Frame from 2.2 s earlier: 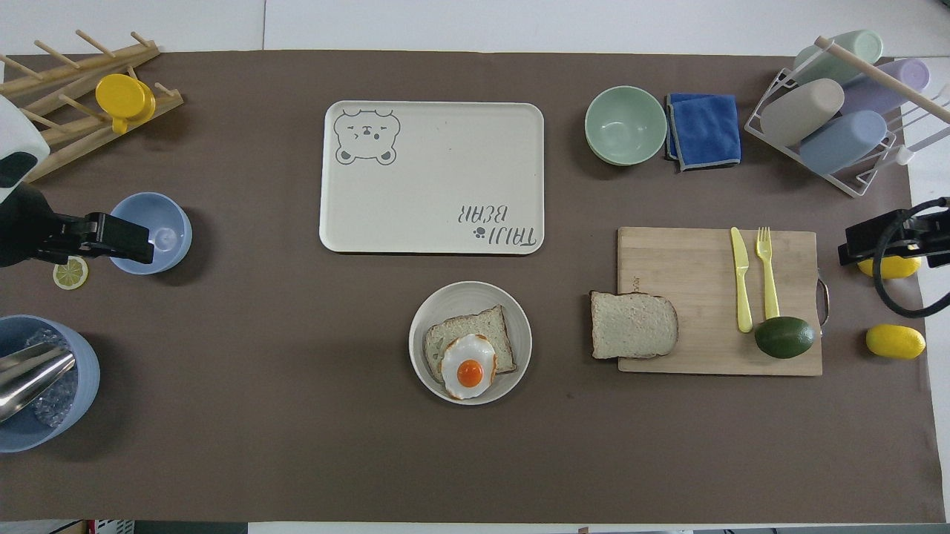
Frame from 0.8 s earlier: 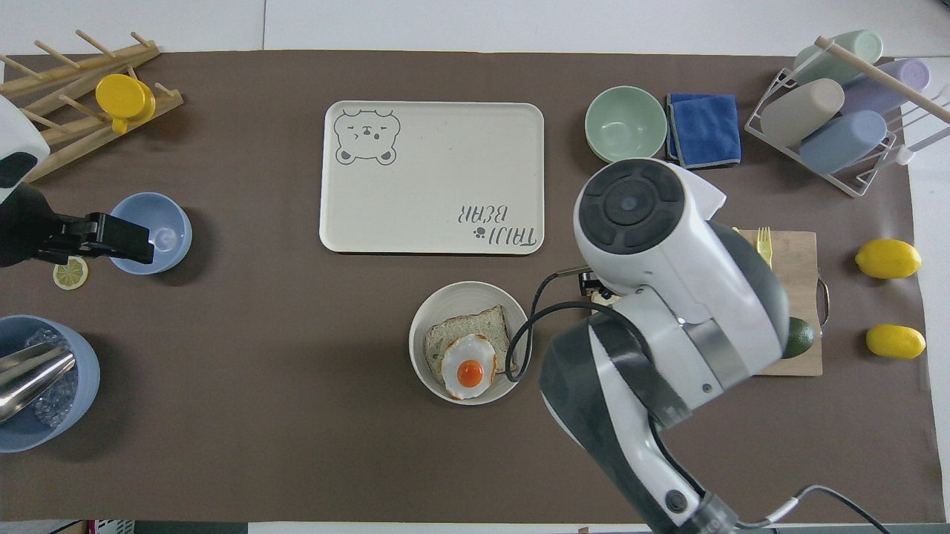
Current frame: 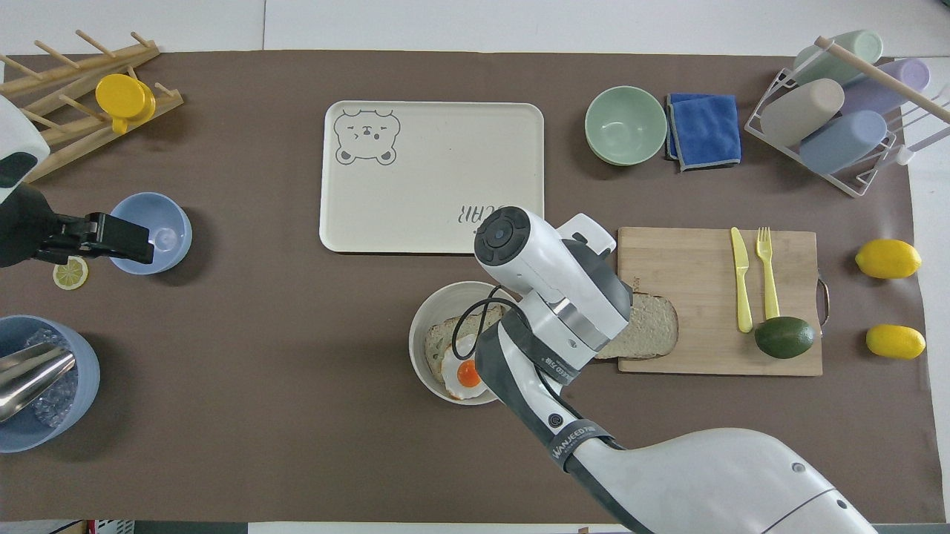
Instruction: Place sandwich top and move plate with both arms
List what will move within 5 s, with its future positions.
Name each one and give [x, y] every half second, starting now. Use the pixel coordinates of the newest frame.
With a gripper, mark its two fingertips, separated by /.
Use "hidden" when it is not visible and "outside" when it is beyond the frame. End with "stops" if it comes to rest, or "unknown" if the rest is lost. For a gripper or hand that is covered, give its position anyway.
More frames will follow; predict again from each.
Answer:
plain bread slice: [634, 325] [634, 325] [634, 325] [639, 324] [574, 330] [524, 339] [493, 343] [474, 342] stops
robot's left gripper: [144, 252]/[63, 254] [144, 252]/[63, 254] [144, 252]/[63, 254] [144, 252]/[63, 254] [144, 252]/[63, 254] [144, 252]/[63, 254] [144, 252]/[63, 254] [144, 252]/[63, 254] [144, 252]/[63, 254] [147, 260]/[66, 262] [211, 298]/[139, 295]
robot's right gripper: [615, 303]/[563, 304] [628, 313]/[578, 316] [629, 319]/[584, 322] [621, 323]/[601, 326] [573, 317]/[565, 319] [510, 346]/[504, 348] [477, 346]/[471, 348] [453, 352]/[446, 354] [464, 336]/[410, 344] [683, 281]/[602, 280] [854, 261]/[773, 256]

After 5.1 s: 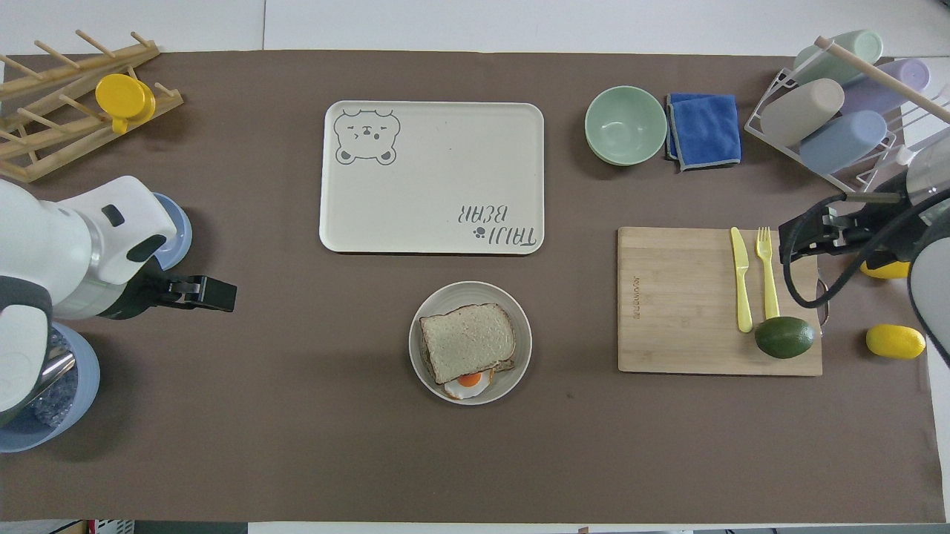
plain bread slice: [468, 341] [468, 341] [468, 341] [468, 341] [469, 337] [471, 328] [475, 328] [476, 330] [444, 289] [404, 213] [409, 150]
round gray plate: [471, 343] [471, 343] [471, 343] [471, 343] [471, 343] [471, 343] [472, 343] [473, 345] [439, 305] [402, 230] [410, 166]
fried egg: [468, 366] [468, 366] [468, 366] [468, 366] [469, 366] [471, 367] [476, 368] [475, 371] [443, 332] [410, 257] [418, 194]
egg-topped bread slice: [471, 344] [471, 344] [471, 344] [471, 344] [471, 344] [473, 344] [478, 344] [478, 348] [445, 310] [409, 234] [417, 171]
robot's left gripper: [228, 301]/[157, 297] [361, 322]/[304, 320] [402, 318]/[351, 320] [408, 317]/[359, 318] [420, 327]/[374, 325] [418, 331]/[381, 330] [426, 342]/[408, 341] [419, 341]/[417, 340] [382, 307]/[380, 308] [334, 232]/[331, 232] [344, 165]/[342, 166]
robot's right gripper: [867, 259]/[786, 254] [857, 258]/[775, 258] [889, 259]/[805, 257] [914, 263]/[832, 263] stops

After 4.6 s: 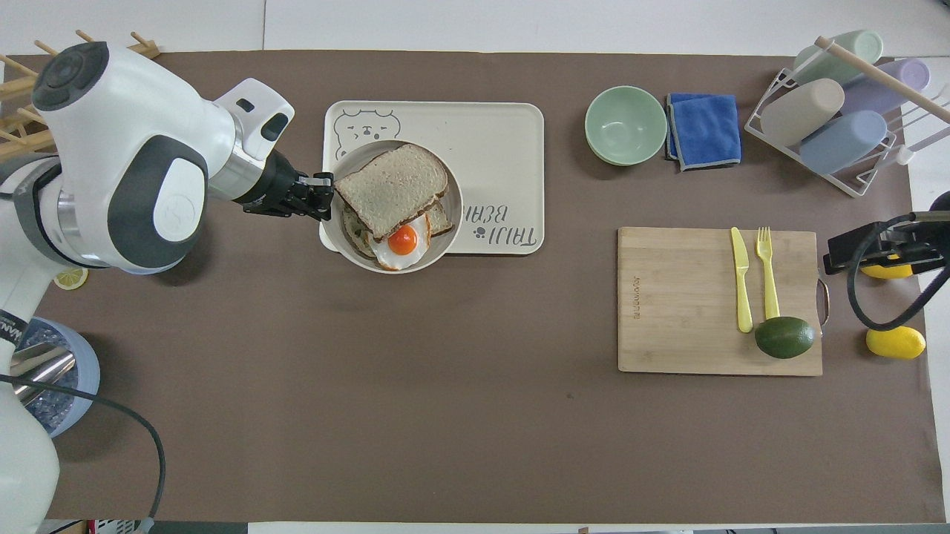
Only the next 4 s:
plain bread slice: [392, 188] [415, 136] [430, 142] [430, 153] stops
round gray plate: [392, 206] [417, 151] [432, 157] [430, 169] stops
fried egg: [401, 233] [424, 179] [437, 182] [436, 193] stops
egg-topped bread slice: [399, 211] [424, 157] [437, 161] [436, 174] stops
robot's left gripper: [326, 212]/[323, 213] [355, 158]/[353, 158] [375, 162]/[373, 163] [376, 170]/[366, 172] [360, 140]/[312, 152] [202, 126]/[138, 143] [110, 196]/[28, 213] [152, 260]/[72, 272] [150, 255]/[67, 264]

